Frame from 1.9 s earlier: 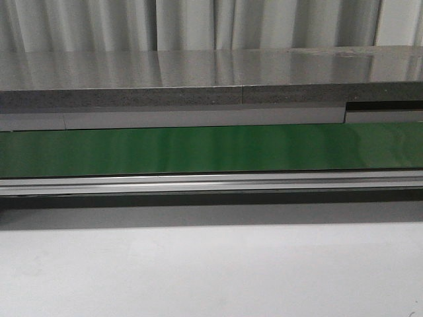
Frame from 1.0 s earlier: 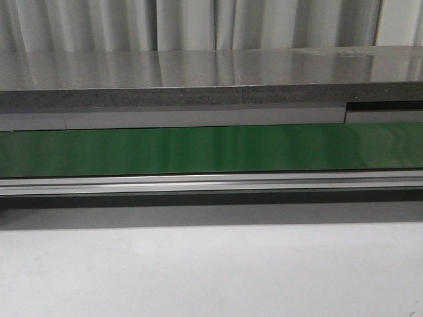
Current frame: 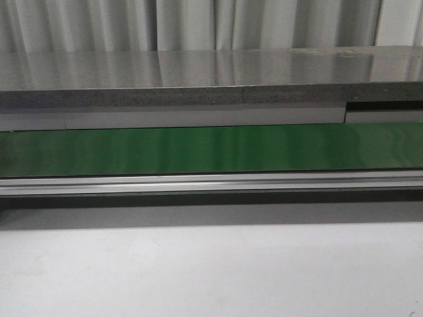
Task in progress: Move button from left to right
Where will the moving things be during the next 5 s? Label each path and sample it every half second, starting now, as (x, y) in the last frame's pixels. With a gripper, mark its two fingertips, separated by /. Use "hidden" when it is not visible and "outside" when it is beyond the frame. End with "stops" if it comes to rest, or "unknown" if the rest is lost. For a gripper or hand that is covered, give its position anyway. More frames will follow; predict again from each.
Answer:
black push button with yellow cap: hidden hidden hidden (3, 135) (15, 136) (41, 137) (70, 137) (97, 136) (124, 135) (153, 135) (181, 134)

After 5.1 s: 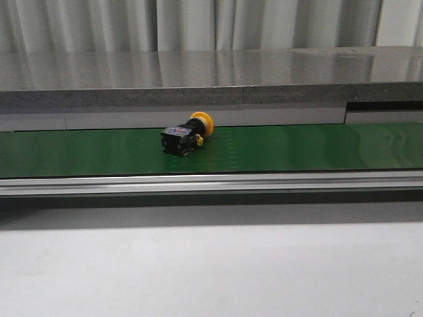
black push button with yellow cap: (186, 134) (215, 134) (240, 133) (270, 133) (302, 131) (326, 130) (346, 107) hidden hidden hidden hidden
robot's right gripper: outside outside outside (335, 63)/(383, 77) (293, 88)/(335, 98) (302, 132)/(342, 136) (314, 124)/(343, 124) (422, 68)/outside outside outside outside

